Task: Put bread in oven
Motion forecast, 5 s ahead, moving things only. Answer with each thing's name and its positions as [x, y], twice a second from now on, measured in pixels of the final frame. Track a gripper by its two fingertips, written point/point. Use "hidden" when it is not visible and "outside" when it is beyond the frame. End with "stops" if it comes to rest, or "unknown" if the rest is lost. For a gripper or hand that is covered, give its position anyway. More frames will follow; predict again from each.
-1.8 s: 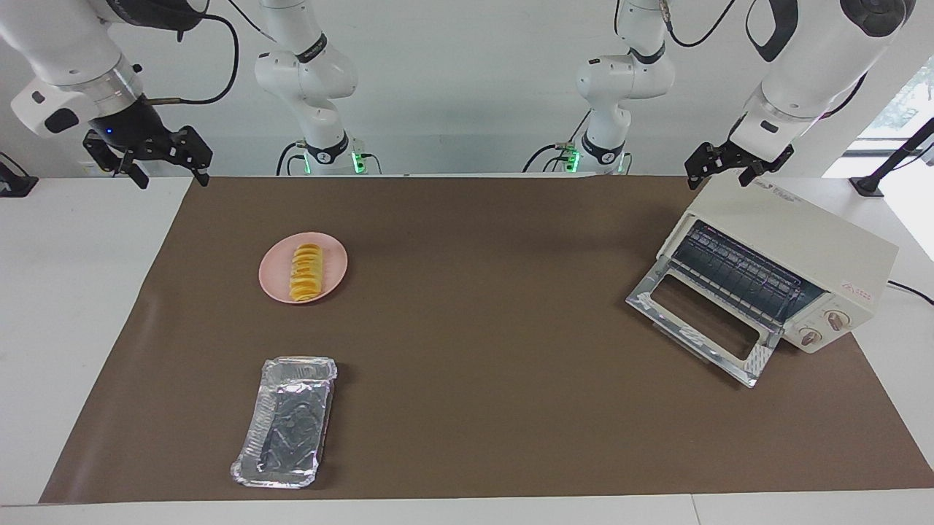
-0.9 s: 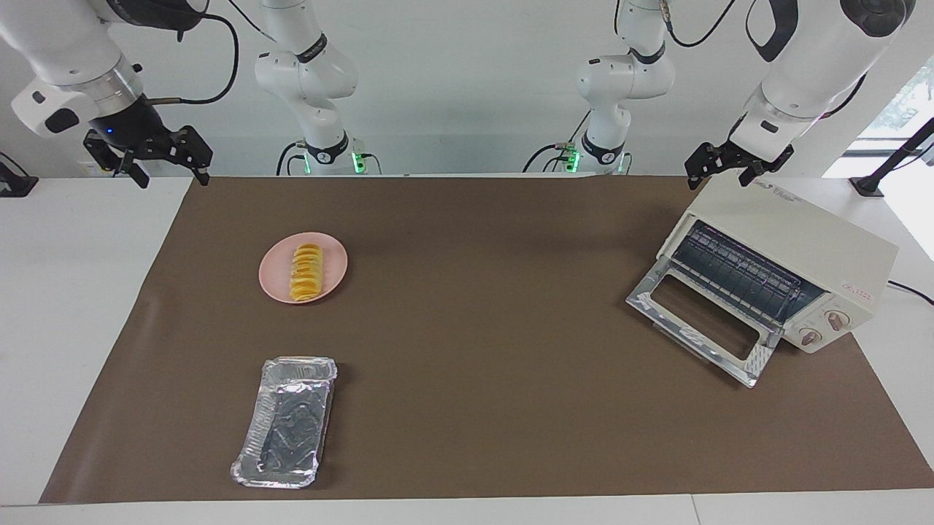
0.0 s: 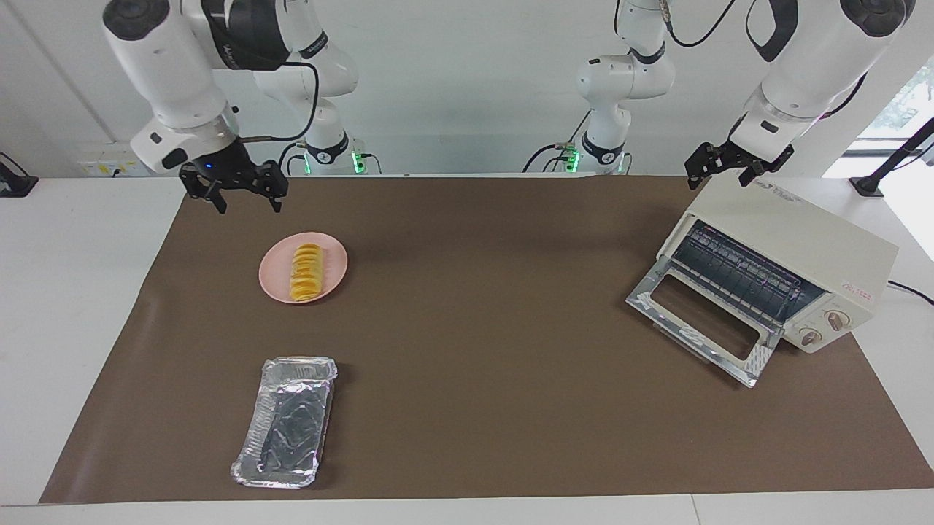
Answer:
yellow ridged bread: [306, 271] [306, 271] [306, 271] [306, 271] [306, 271] [306, 272] [306, 273] [301, 267] [280, 277] [261, 324] [261, 367]
robot's right gripper: [225, 210]/[276, 209] [273, 236]/[320, 235] [286, 270]/[329, 266] [276, 286]/[317, 279] [276, 292]/[317, 285] [283, 302]/[323, 295] [296, 303]/[312, 300] [298, 294]/[302, 293] [263, 302]/[268, 302] [242, 364]/[247, 363] [246, 406]/[251, 405]

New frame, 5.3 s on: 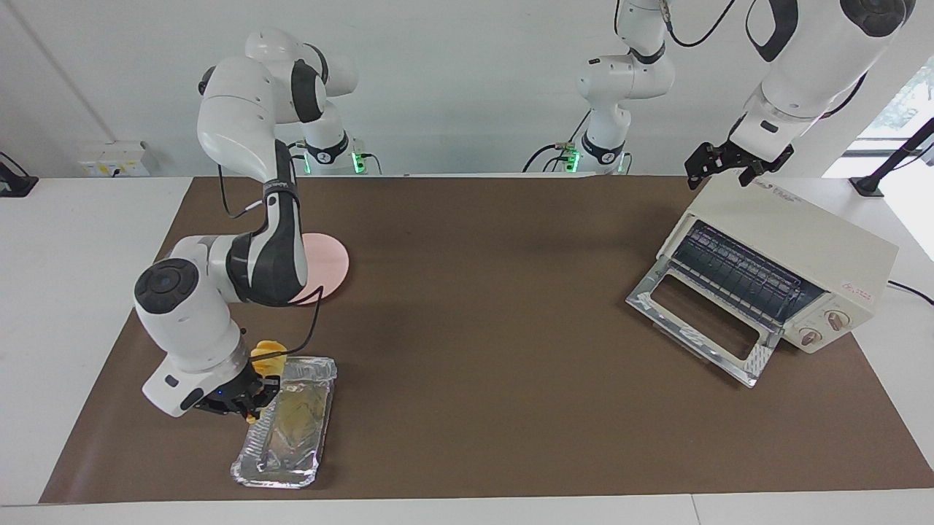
yellow ridged bread: [264, 379] [279, 398] [284, 405] [290, 411] [292, 418] [295, 429] [294, 428] [301, 422] [305, 412] [385, 361] [464, 337]
aluminium foil tray: [287, 420] [287, 420] [287, 420] [287, 420] [287, 421] [287, 421] [288, 421] [295, 414] [301, 406] [382, 353] [465, 330]
robot's right gripper: [251, 424]/[257, 423] [261, 434]/[267, 433] [264, 443]/[269, 442] [275, 448]/[282, 446] [261, 449]/[305, 441] [222, 437]/[275, 429] [235, 423]/[270, 415] [264, 419]/[265, 418] [269, 403]/[270, 403] [352, 350]/[353, 350] [450, 321]/[450, 320]

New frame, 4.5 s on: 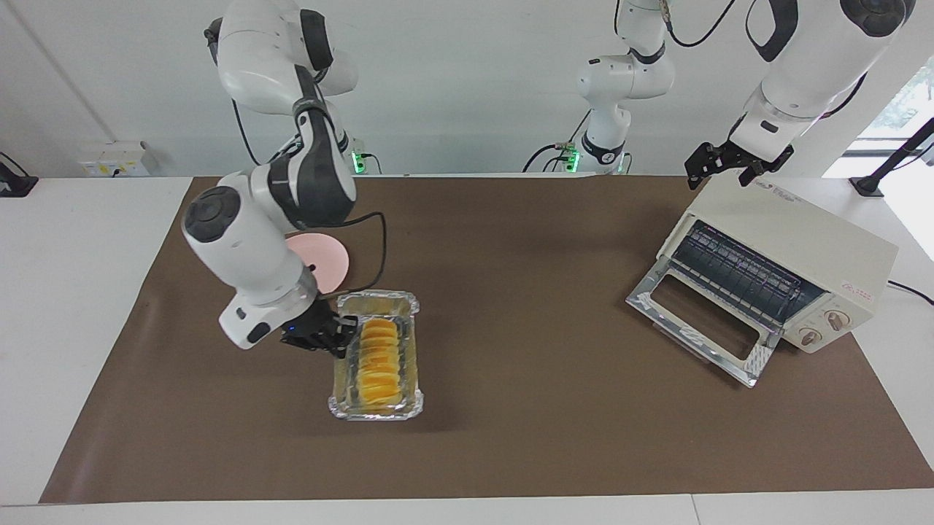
yellow ridged bread: [379, 363] [458, 339] [508, 323] stops
aluminium foil tray: [376, 354] [459, 332] [510, 317] stops
robot's left gripper: [695, 186]/[743, 182] [695, 186]/[743, 182] [695, 186]/[743, 182] [695, 186]/[743, 182] [695, 186]/[743, 182] [695, 186]/[743, 182] [695, 186]/[743, 182] [695, 186]/[743, 182] [676, 191]/[725, 189] [547, 225]/[594, 226] [471, 294]/[513, 294]
robot's right gripper: [342, 354]/[343, 354] [445, 321]/[446, 321] [479, 315]/[479, 315] [468, 311]/[486, 309] [420, 312]/[461, 310] [266, 292]/[313, 285] [207, 251]/[260, 244] [193, 189]/[244, 183] [178, 182]/[232, 179] [177, 178]/[231, 175] [167, 174]/[222, 172]

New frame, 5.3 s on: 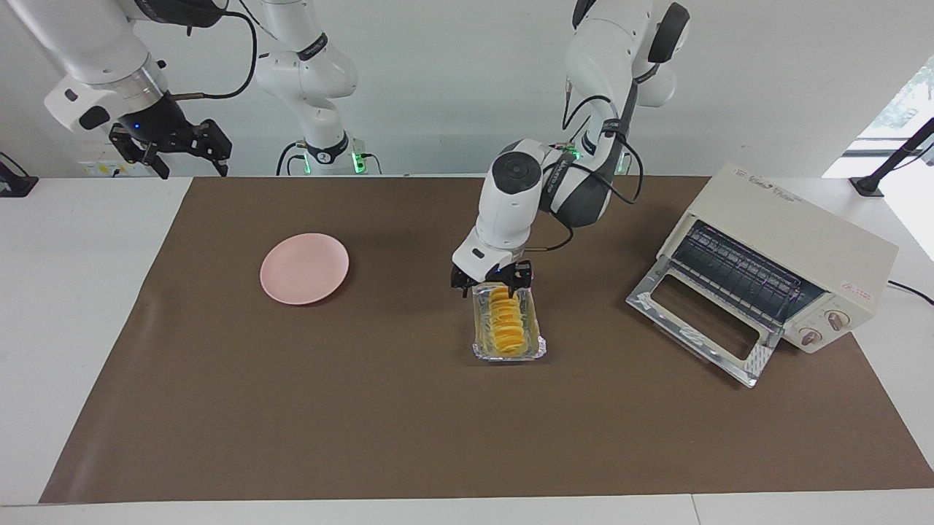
yellow ridged bread: [506, 319] [506, 319] [509, 318] [544, 314] [676, 307] [722, 295] [732, 283] [739, 280] stops
aluminium foil tray: [505, 312] [505, 312] [508, 311] [547, 308] [679, 303] [725, 292] [735, 281] [742, 279] stops
robot's left gripper: [452, 305]/[493, 303] [455, 316]/[487, 313] [473, 317]/[473, 317] [526, 316]/[527, 316] [691, 324]/[691, 323] [702, 309]/[702, 309] [715, 295]/[715, 295] [721, 294]/[722, 293] [728, 299]/[741, 285] [740, 302]/[776, 272] [719, 242]/[767, 231]

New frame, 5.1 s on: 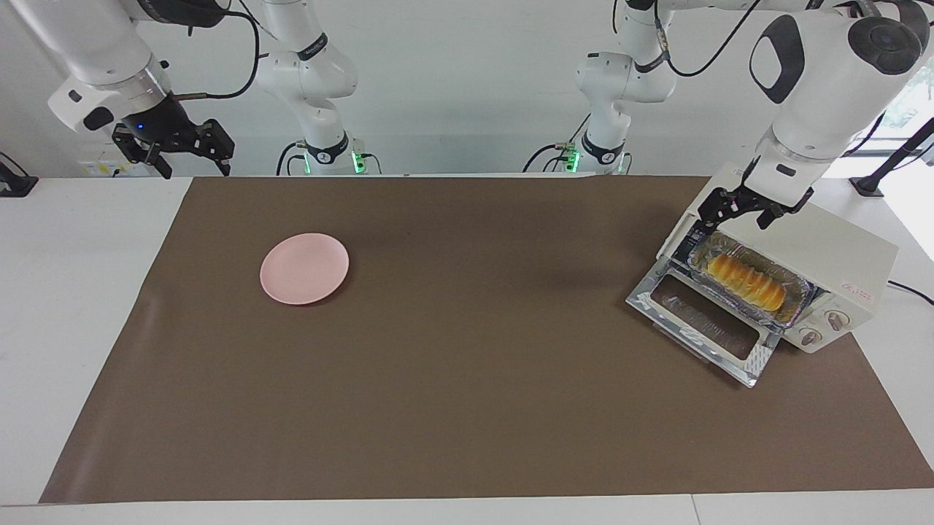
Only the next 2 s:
robot's left gripper: [713, 235]/[763, 227] [703, 197]/[754, 195] [696, 181]/[747, 181] stops

